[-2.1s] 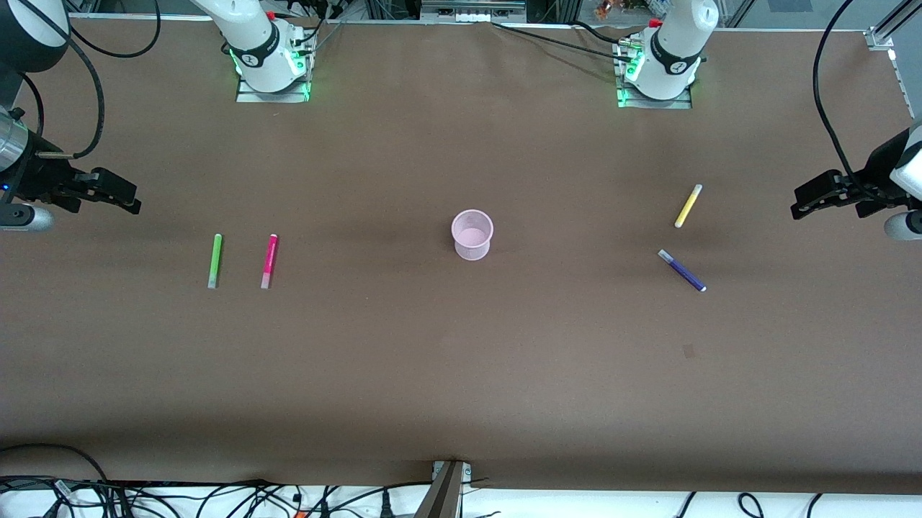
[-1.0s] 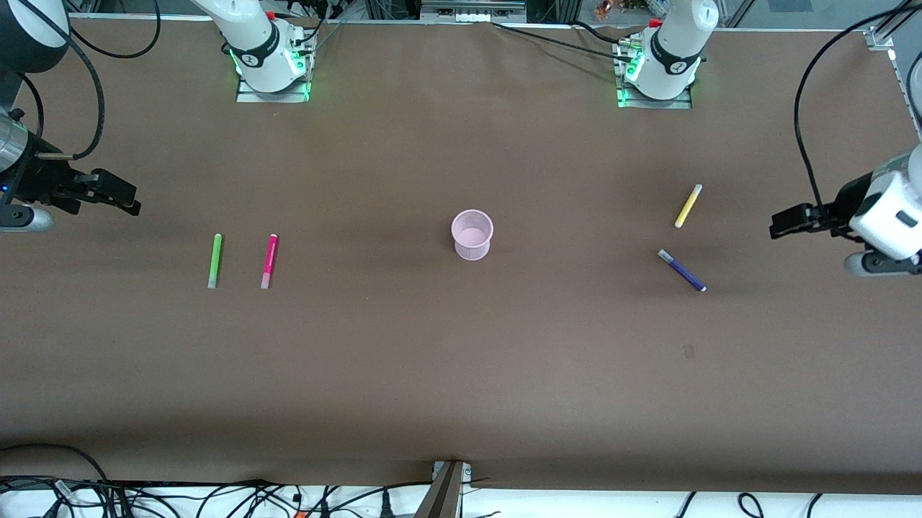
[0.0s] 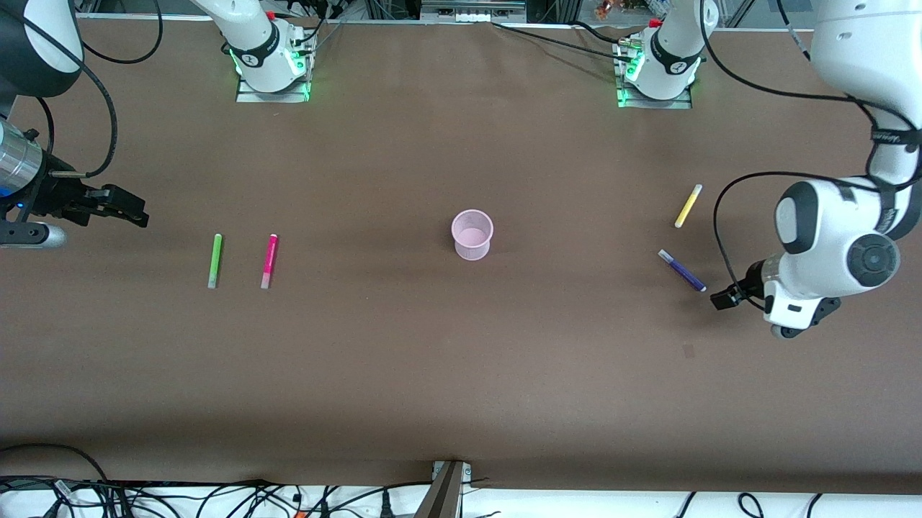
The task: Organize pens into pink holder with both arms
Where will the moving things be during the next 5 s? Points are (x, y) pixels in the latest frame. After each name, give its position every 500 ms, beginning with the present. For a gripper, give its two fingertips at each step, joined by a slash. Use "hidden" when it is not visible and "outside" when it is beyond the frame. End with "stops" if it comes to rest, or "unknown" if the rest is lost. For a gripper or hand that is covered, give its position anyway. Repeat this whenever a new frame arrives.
purple-blue pen: (683, 270) (683, 270) (683, 270) (678, 272) (666, 277) (629, 274) (543, 253) (501, 240) (491, 234) (484, 233) (479, 235)
robot's left gripper: (714, 299)/(746, 278) (683, 304)/(711, 281) (682, 298)/(704, 280) (687, 291)/(695, 284) (690, 299)/(696, 295) (633, 296)/(639, 290) (547, 265)/(553, 258) (513, 247)/(517, 241) (505, 243)/(510, 237) (499, 240)/(504, 234) (493, 240)/(501, 232)
robot's right gripper: (90, 220)/(143, 222) (93, 224)/(146, 225) (89, 224)/(143, 226) (90, 224)/(143, 226) (90, 224)/(143, 226) (90, 224)/(143, 226) (90, 224)/(143, 226) (86, 225)/(140, 226) (74, 225)/(130, 227) (71, 225)/(127, 228) (64, 225)/(120, 228)

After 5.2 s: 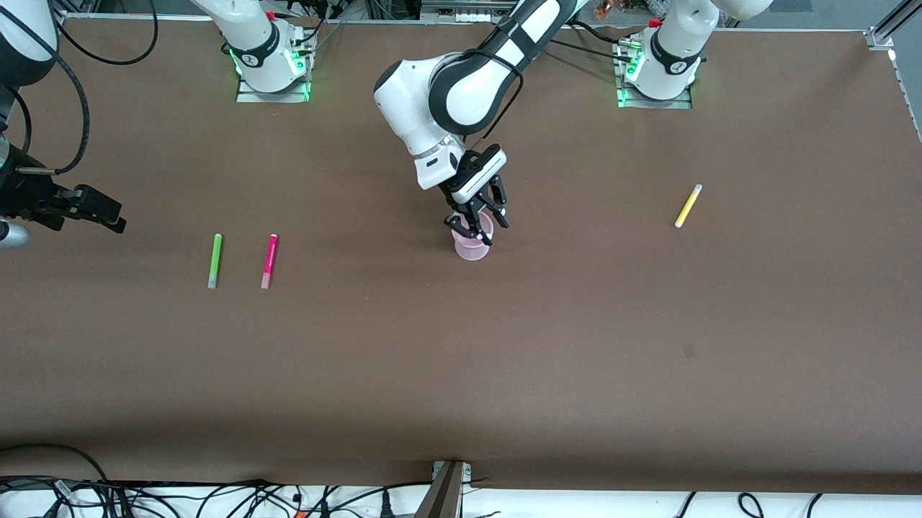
robot's left gripper: (490, 244)/(504, 228) (501, 260)/(529, 228) (568, 268)/(609, 236) (673, 279)/(724, 258) (740, 261)/(796, 256) (748, 254)/(803, 251) (762, 245)/(818, 248) (760, 245)/(815, 248) (768, 231)/(825, 234) stops
robot's right gripper: (64, 225)/(120, 228) (62, 225)/(118, 228) (56, 223)/(114, 226) (61, 224)/(118, 226) (66, 225)/(122, 227) (115, 223)/(167, 223) (223, 243)/(264, 251) (254, 234)/(289, 241) (256, 233)/(288, 241) (258, 241)/(285, 248) (261, 246)/(277, 250)

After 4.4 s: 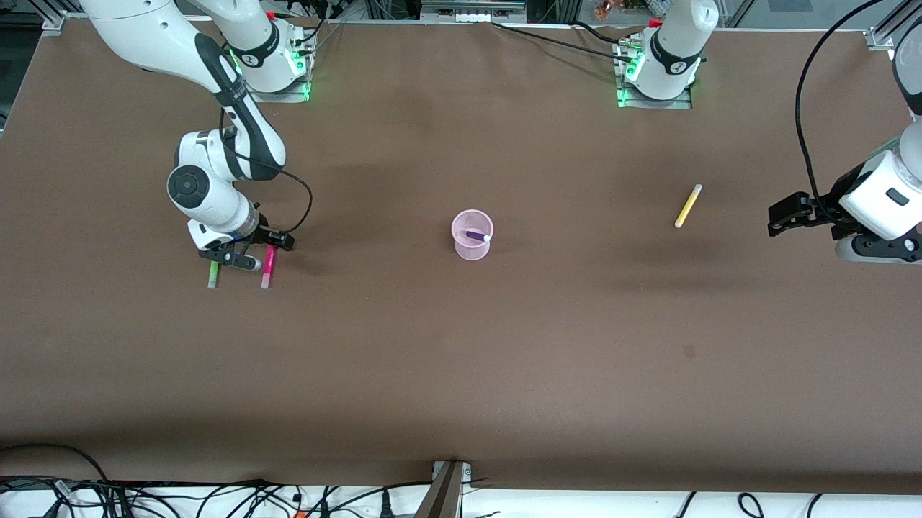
pink pen: (269, 260) (269, 260) (269, 257) (289, 252) (354, 237) (431, 221) (493, 209) (489, 214) (482, 218) (474, 223) (474, 223)
robot's right gripper: (259, 240)/(286, 247) (261, 246)/(278, 250) (269, 246)/(275, 248) (292, 236)/(298, 239) (370, 218)/(375, 224) (483, 192)/(486, 198) (498, 201)/(501, 207) (497, 203)/(500, 209) (495, 206)/(497, 211) (490, 200)/(500, 220) (438, 216)/(458, 247)

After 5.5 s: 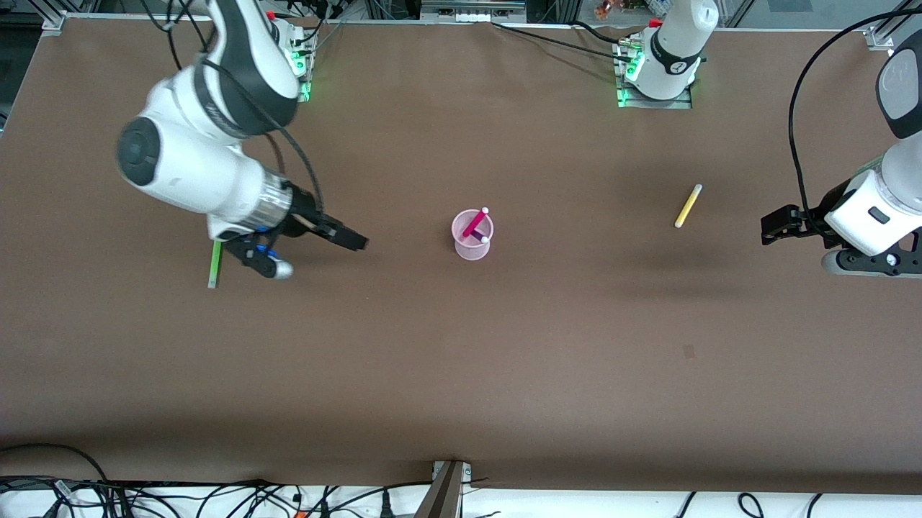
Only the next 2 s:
robot's right gripper: (332, 224)/(365, 244) (209, 185)/(258, 189) (133, 173)/(183, 169) (139, 193)/(193, 191) (121, 181)/(175, 180)

